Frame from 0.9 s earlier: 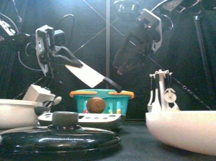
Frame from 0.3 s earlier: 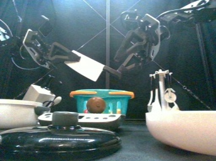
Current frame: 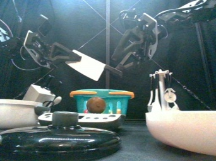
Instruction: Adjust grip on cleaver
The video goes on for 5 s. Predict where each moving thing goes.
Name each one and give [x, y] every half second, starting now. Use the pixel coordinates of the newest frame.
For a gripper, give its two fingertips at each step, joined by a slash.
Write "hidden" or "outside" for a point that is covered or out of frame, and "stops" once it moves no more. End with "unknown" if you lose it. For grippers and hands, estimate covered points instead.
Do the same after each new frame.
white cleaver with black handle: [90, 66] [91, 58] [92, 63] [91, 68] [92, 70] [94, 71] [91, 75] [90, 76] [90, 76] stops
left gripper: [81, 59]/[80, 58] [81, 51]/[80, 51] [83, 56]/[81, 55] [81, 65]/[80, 64] [82, 68]/[80, 67] [83, 69]/[82, 68] [80, 74]/[79, 73] [78, 76]/[77, 75] [78, 77]/[77, 76] stops
right gripper: [112, 59]/[116, 71] [110, 69]/[114, 80] [111, 74]/[113, 75] [111, 74]/[114, 76] [113, 74]/[115, 76] [116, 75]/[118, 77] [119, 80]/[121, 84] [117, 76]/[120, 82] [116, 74]/[118, 80] [115, 73]/[116, 79] [114, 72]/[115, 78]

